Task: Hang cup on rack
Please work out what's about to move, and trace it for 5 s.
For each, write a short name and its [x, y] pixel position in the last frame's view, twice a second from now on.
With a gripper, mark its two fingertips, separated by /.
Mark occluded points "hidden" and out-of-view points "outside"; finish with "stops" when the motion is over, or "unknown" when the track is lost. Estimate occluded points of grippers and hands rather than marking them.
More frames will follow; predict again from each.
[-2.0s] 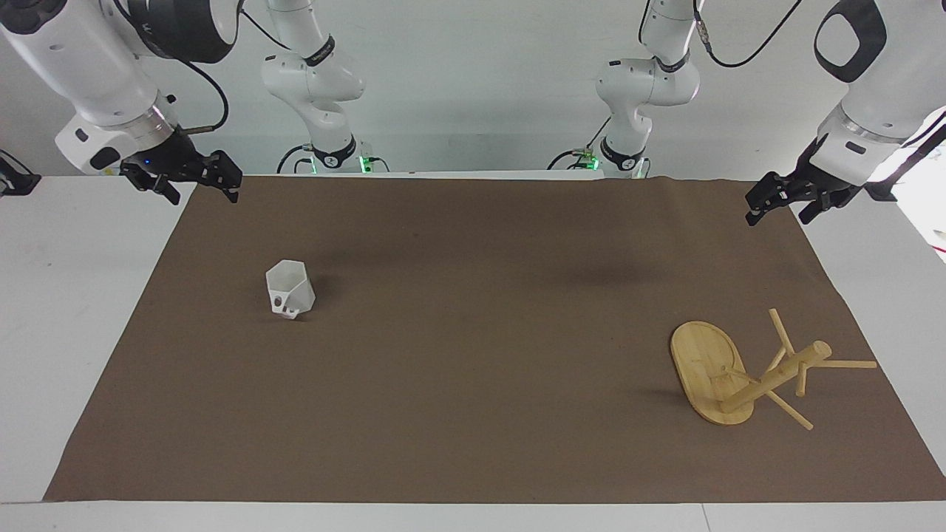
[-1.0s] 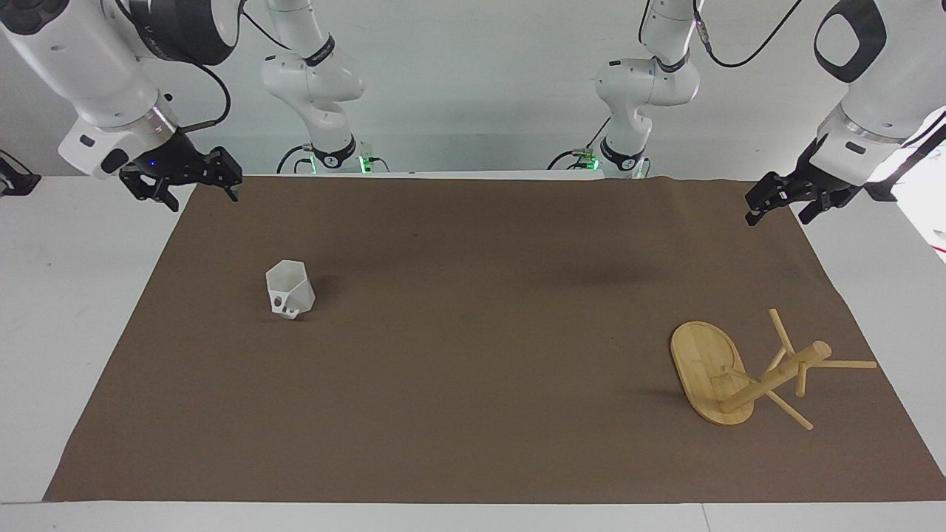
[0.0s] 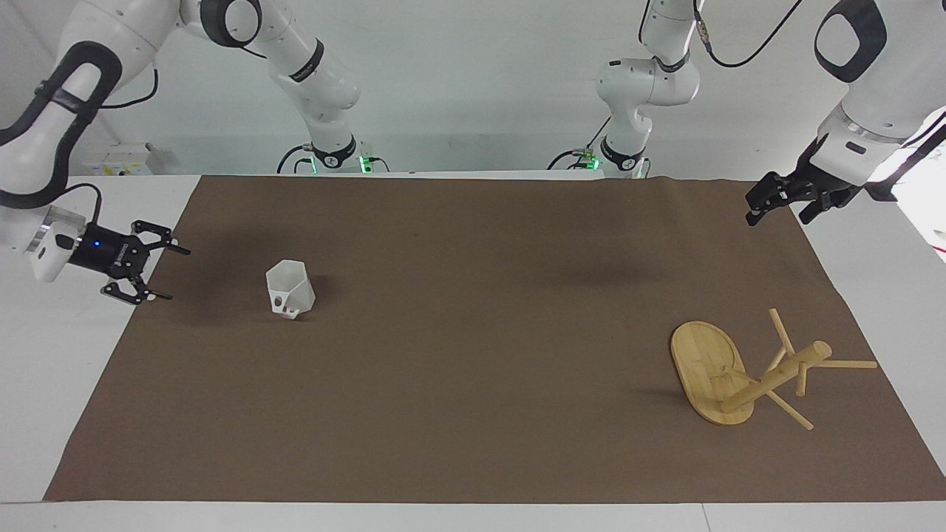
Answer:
white faceted cup: [290, 288] [290, 288] [290, 288] [292, 288] [294, 288] [294, 288] [294, 288] [295, 288] [297, 286] [337, 296] [412, 302]
robot's right gripper: [172, 297]/[189, 256] [241, 303]/[248, 269] [261, 295]/[269, 262] [279, 300]/[286, 267] [285, 303]/[293, 269] [284, 310]/[293, 276] [291, 309]/[299, 276] [302, 308]/[309, 275] [311, 303]/[316, 277] [337, 313]/[343, 285] [433, 329]/[437, 297]

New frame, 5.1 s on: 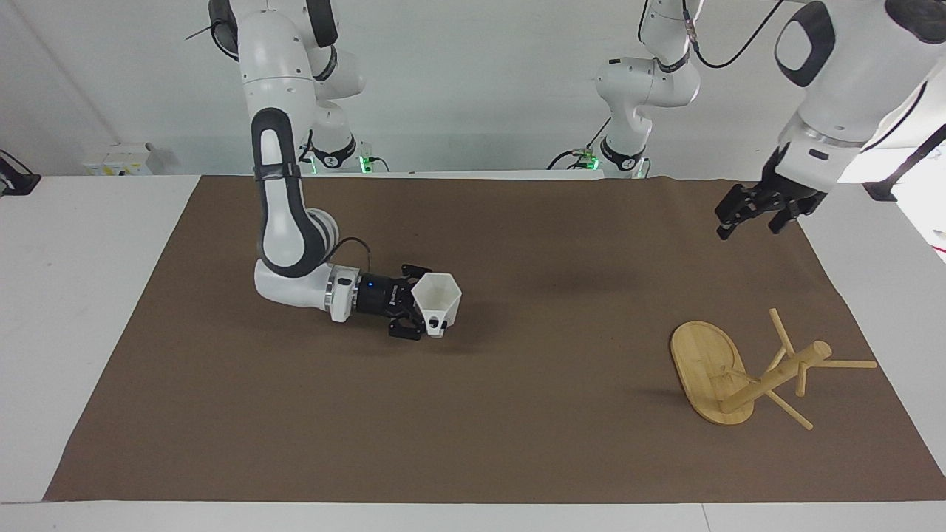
white faceted cup: [436, 301] [510, 279] [528, 267] [526, 269] [525, 270] [561, 273] [639, 287] [641, 314] [666, 353] [687, 366] [699, 371]
robot's left gripper: [725, 235]/[773, 229] [562, 241]/[602, 226] [525, 253]/[561, 235] [543, 263]/[549, 260] [543, 264]/[545, 263] [573, 260]/[575, 259] [660, 270]/[662, 269] [652, 301]/[652, 301] [673, 339]/[673, 338] [703, 349]/[704, 349] [709, 352]/[710, 352]
robot's right gripper: [450, 324]/[454, 292] [518, 302]/[521, 272] [535, 288]/[538, 259] [534, 289]/[537, 260] [531, 292]/[535, 263] [508, 299]/[515, 261] [400, 305]/[404, 268] [328, 278]/[338, 236] [249, 246]/[283, 207] [191, 202]/[246, 187] [179, 184]/[233, 180]

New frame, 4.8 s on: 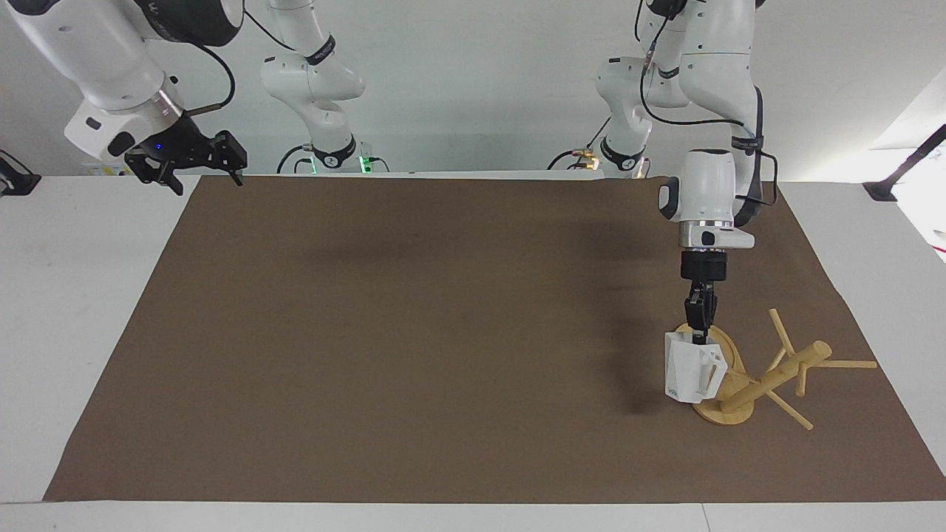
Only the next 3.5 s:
white faceted cup: [693, 368] [707, 374] [721, 378] [727, 385] stops
robot's left gripper: [703, 351]/[704, 351] [711, 355]/[712, 355] [732, 359]/[732, 358] [728, 365]/[730, 359] [719, 347]/[726, 325] [723, 285]/[742, 260] [752, 221]/[793, 205] [762, 217]/[811, 213]
robot's right gripper: [181, 189]/[236, 181] [178, 183]/[232, 180] [162, 182]/[216, 181] stops

